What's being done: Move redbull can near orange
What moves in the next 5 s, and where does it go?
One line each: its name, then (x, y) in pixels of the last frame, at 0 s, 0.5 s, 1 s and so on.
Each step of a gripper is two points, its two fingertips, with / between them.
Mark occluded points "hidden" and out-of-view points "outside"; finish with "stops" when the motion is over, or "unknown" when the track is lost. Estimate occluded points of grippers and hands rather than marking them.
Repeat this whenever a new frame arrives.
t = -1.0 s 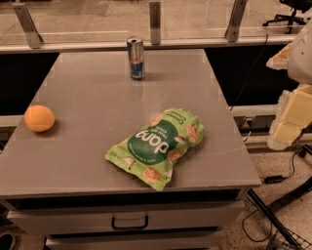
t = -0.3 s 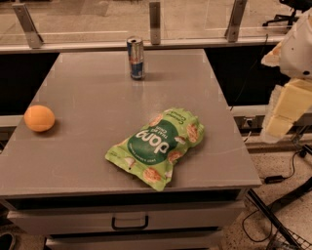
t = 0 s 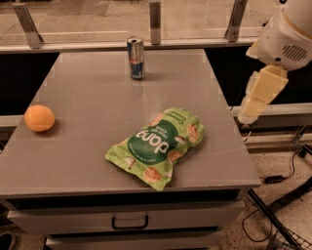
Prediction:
Red Bull can: (136, 59) (136, 59) (136, 59) (136, 59) (136, 59) (136, 59) (136, 59) (136, 59) (134, 60) (128, 60) (116, 62)
robot gripper: (245, 121)/(247, 54) (223, 103)/(233, 46) (196, 87)/(216, 39) (177, 81)/(195, 36) (158, 75)/(174, 34) (141, 69)/(156, 32) (125, 65)/(141, 31) (123, 61)/(137, 36) (129, 59)/(134, 49) (123, 60)/(128, 50) (112, 63)/(117, 52)

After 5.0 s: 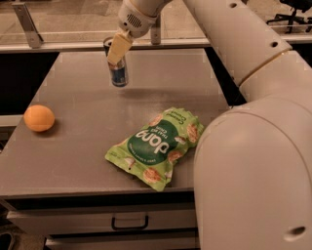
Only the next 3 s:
Red Bull can: (116, 62) (100, 69) (84, 78) (76, 89) (71, 95) (68, 101) (68, 104)
robot gripper: (112, 63)/(117, 52) (96, 70)/(102, 58) (81, 80)/(87, 67) (73, 91)/(79, 77) (68, 97)/(74, 83) (63, 105)/(70, 85) (61, 116)/(70, 77)

